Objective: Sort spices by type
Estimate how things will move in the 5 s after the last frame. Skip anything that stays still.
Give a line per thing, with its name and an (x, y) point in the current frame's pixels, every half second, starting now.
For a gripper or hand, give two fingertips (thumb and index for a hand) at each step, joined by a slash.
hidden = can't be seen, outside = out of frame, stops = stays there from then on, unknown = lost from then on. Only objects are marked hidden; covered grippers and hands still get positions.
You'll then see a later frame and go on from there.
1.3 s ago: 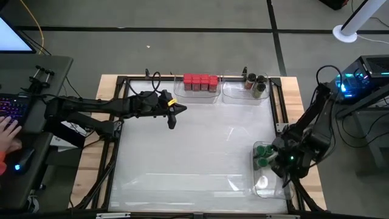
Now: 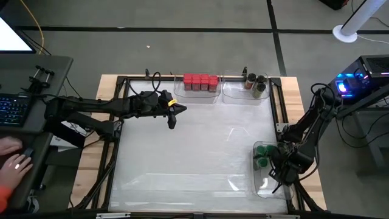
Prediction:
hand on the right: (17, 155)/(24, 155) (21, 150)/(28, 150) stops
robot's left gripper: (187, 108)/(187, 108) (187, 108)/(187, 108) (187, 108)/(187, 108) (186, 109)/(186, 109) (186, 109)/(186, 109) (184, 111)/(184, 111) (184, 111)/(184, 111) (184, 111)/(184, 111) (184, 111)/(184, 111) (185, 112)/(185, 112) (167, 113)/(167, 113)
robot's right gripper: (279, 165)/(279, 165) (283, 160)/(283, 160) (283, 158)/(283, 158) (268, 179)/(268, 179) (260, 166)/(260, 166) (255, 169)/(255, 169) (258, 174)/(258, 174) (253, 168)/(253, 168) (256, 178)/(256, 178) (251, 152)/(251, 152) (224, 119)/(224, 119)

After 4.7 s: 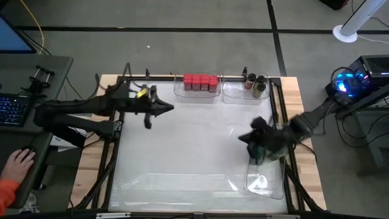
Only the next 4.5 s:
robot's left gripper: (175, 107)/(175, 107) (163, 115)/(163, 115) (157, 114)/(157, 114) (157, 115)/(157, 115) (158, 115)/(158, 115) (158, 115)/(158, 115) (158, 116)/(158, 116) (158, 116)/(158, 116) (149, 114)/(149, 114) (142, 108)/(142, 108)
robot's right gripper: (239, 138)/(239, 138) (223, 114)/(223, 114) (223, 111)/(223, 111) (227, 116)/(227, 116) (229, 107)/(229, 107) (248, 117)/(248, 117) (242, 124)/(242, 124) (241, 126)/(241, 126) (241, 126)/(241, 126) (244, 122)/(244, 122)

